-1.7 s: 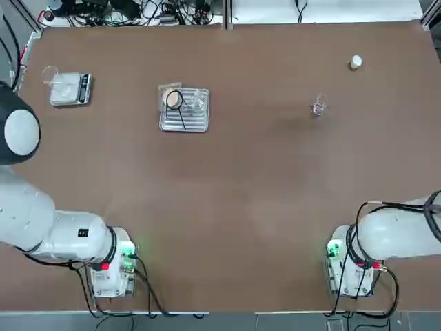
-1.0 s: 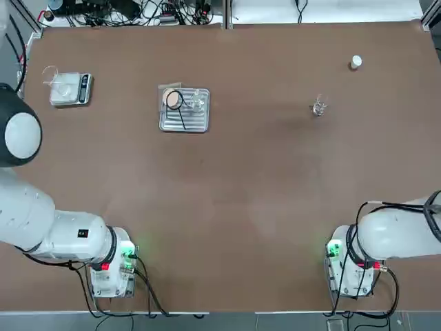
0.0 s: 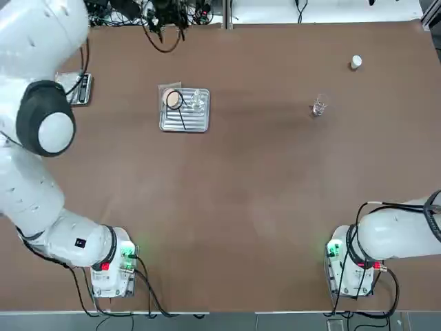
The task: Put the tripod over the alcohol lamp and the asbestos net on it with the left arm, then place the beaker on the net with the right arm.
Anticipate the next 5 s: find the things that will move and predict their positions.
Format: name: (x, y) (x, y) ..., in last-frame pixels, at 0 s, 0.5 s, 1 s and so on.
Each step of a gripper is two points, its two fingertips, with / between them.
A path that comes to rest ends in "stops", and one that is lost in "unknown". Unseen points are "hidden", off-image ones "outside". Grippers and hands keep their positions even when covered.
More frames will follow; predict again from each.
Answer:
glass alcohol lamp: (198, 102) (198, 102) (198, 102) (198, 102) (198, 102) (198, 102) (198, 102) (198, 100) (198, 97) (201, 90) (215, 88)
left gripper: (161, 42)/(184, 40) (175, 64)/(195, 62) (187, 84)/(204, 82) (188, 91)/(203, 89) (189, 93)/(203, 92) (191, 95)/(202, 94) (192, 97)/(201, 95) (193, 94)/(201, 93) (194, 92)/(201, 90) (197, 85)/(204, 83) (212, 84)/(218, 82)
right gripper: outside outside (370, 11)/(371, 26) (370, 40)/(372, 55) (361, 59)/(365, 78) (351, 75)/(353, 94) (341, 90)/(340, 109) (337, 93)/(337, 112) (333, 93)/(333, 113) (331, 92)/(331, 112) (329, 90)/(329, 110)

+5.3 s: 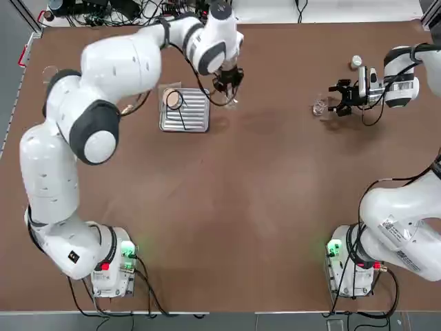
glass alcohol lamp: (230, 100) (246, 116) (246, 122) stops
left gripper: (227, 94)/(234, 93) (242, 111)/(248, 110) (243, 117)/(250, 115) (244, 120)/(251, 119) (243, 115)/(255, 112) (231, 94)/(248, 89) (202, 79)/(219, 72) (170, 90)/(186, 83) (162, 103)/(176, 96) (163, 110)/(175, 104) (166, 111)/(173, 106)

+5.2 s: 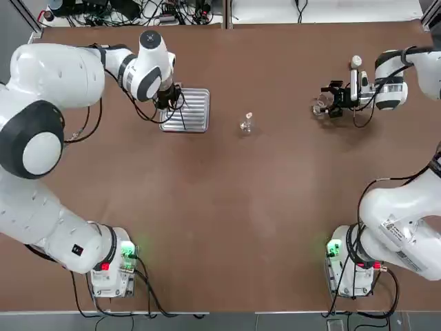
black wire tripod: (176, 106) (176, 106) (176, 105) (180, 95) (209, 89) (236, 98) (247, 106) (250, 111) (250, 114) stops
left gripper: (167, 110)/(172, 107) (167, 110)/(171, 107) (167, 109)/(171, 106) (170, 96)/(174, 94) (201, 90)/(204, 88) (227, 98)/(231, 96) (238, 108)/(242, 106) (242, 113)/(245, 111) (242, 116)/(246, 113) stops

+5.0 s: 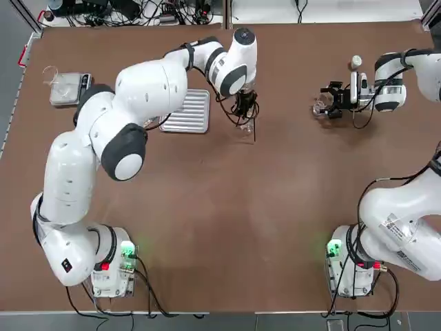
left gripper: (243, 119)/(246, 117) (243, 118)/(247, 116) (240, 118)/(249, 114) (234, 107)/(249, 100) (213, 84)/(232, 77) (175, 62)/(193, 56) (154, 62)/(169, 56) (149, 70)/(160, 64) (145, 78)/(153, 73) (150, 87)/(155, 81) (153, 88)/(159, 82)

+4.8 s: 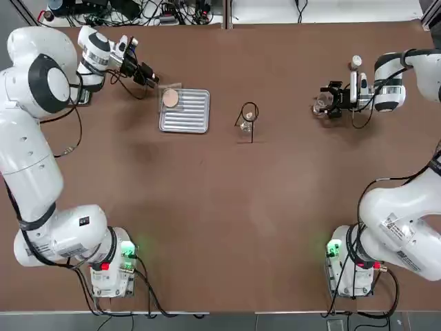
square asbestos net: (170, 98) (170, 98) (170, 98) (171, 98) (171, 97) (172, 88) (184, 70) (208, 67) (239, 78) (249, 98) (251, 110)
left gripper: (152, 88)/(158, 81) (155, 89)/(161, 83) (157, 88)/(161, 84) (159, 88)/(162, 85) (160, 86)/(162, 84) (161, 74)/(162, 72) (172, 56)/(174, 53) (196, 53)/(198, 50) (227, 64)/(228, 62) (238, 85)/(239, 82) (240, 97)/(241, 94)

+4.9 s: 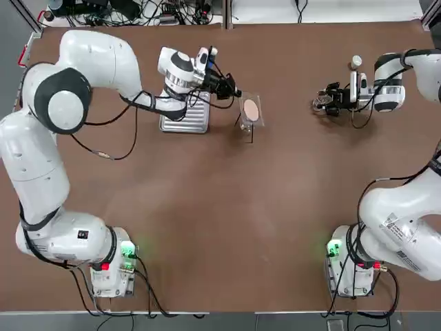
small glass beaker: (320, 102) (320, 102) (320, 102) (319, 101) (319, 99) (317, 97) (315, 95) (316, 92) stops
left gripper: (240, 96)/(241, 93) (239, 99)/(240, 97) (238, 100)/(239, 97) (237, 100)/(238, 97) (237, 99)/(238, 97) (237, 98)/(238, 96) (236, 100)/(238, 95) (233, 101)/(238, 93) (224, 96)/(232, 84) (208, 84)/(217, 73) (172, 76)/(182, 68)
right gripper: (318, 93)/(317, 107) (318, 93)/(317, 106) (319, 92)/(317, 106) (319, 91)/(317, 105) (318, 89)/(316, 103) (316, 88)/(315, 101) (314, 84)/(314, 97) (314, 81)/(312, 95) stops

